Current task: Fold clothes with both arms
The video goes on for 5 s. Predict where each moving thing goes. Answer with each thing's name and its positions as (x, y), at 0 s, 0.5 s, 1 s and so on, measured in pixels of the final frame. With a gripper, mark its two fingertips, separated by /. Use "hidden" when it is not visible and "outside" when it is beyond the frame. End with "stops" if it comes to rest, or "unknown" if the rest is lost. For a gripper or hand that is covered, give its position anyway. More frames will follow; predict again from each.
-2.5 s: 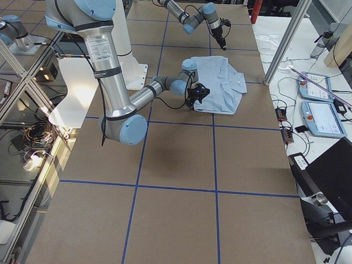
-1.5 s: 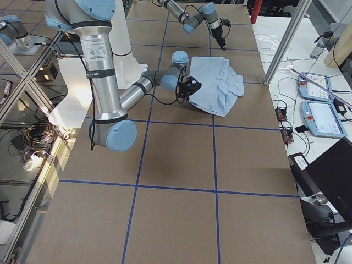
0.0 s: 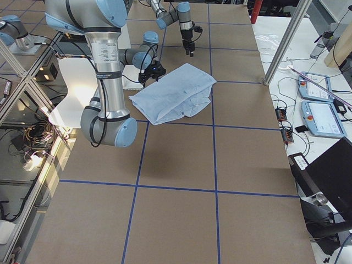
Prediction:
light blue shirt: (174, 94) (174, 94) (176, 93) (181, 90) (186, 87) (195, 84) (199, 82) stops
robot's left gripper: (189, 56)/(192, 57) (177, 64)/(181, 67) (179, 66)/(182, 68) (184, 66)/(186, 67) (199, 60)/(199, 60) (225, 60)/(225, 60) (231, 59)/(233, 61) (218, 49)/(219, 51) (211, 43)/(212, 44) stops
robot's right gripper: (156, 82)/(144, 87) (184, 85)/(174, 92) (196, 91)/(186, 99) (196, 92)/(187, 101) (196, 93)/(187, 101) (196, 90)/(186, 98) (190, 82)/(181, 91) (176, 76)/(170, 85) (166, 81)/(166, 89) (166, 86)/(168, 93) (168, 92)/(171, 98)

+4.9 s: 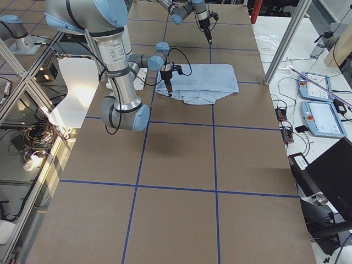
robot's right gripper: (168, 90)/(171, 97) (166, 98)/(168, 105) (168, 96)/(170, 103) (172, 87)/(168, 95) (171, 83)/(162, 90) (169, 84)/(159, 89) (168, 85)/(158, 90) (167, 87)/(158, 91) (166, 88)/(158, 92) (162, 90)/(161, 91) (161, 89)/(160, 89)

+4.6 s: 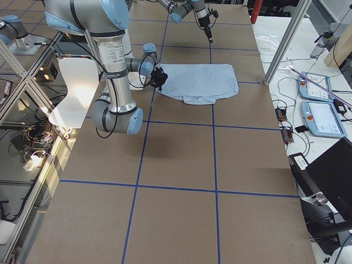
robot's left gripper: (210, 42)/(211, 43) (206, 46)/(207, 47) (182, 56)/(185, 57) (167, 60)/(170, 61) (162, 64)/(165, 65) (161, 65)/(163, 66) (161, 66)/(161, 66) (158, 59)/(158, 59) (163, 51)/(163, 51) (186, 48)/(186, 48) (206, 56)/(206, 56)
robot's right gripper: (161, 90)/(161, 90) (161, 88)/(160, 88) (161, 87)/(160, 87) (160, 87)/(160, 87) (160, 87)/(160, 87) (160, 87)/(160, 87) (160, 87)/(160, 87) (157, 82)/(157, 82) (164, 72)/(164, 72) (183, 71)/(182, 71) (203, 76)/(202, 76)

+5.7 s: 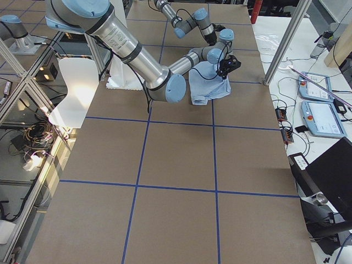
robot's left gripper: (219, 57)/(219, 57) (222, 61)/(222, 61) (225, 57)/(227, 57) (220, 50)/(221, 51) (216, 31)/(216, 33) (212, 11)/(209, 15) (207, 1)/(204, 5) outside outside stops
robot's right gripper: (224, 78)/(224, 79) (226, 82)/(226, 82) (236, 81)/(229, 87) (235, 89)/(227, 98) (229, 107)/(225, 118) (215, 125)/(213, 138) (201, 136)/(200, 150) (194, 148)/(194, 164) (192, 157)/(193, 174) (191, 157)/(191, 174) (191, 158)/(190, 176)

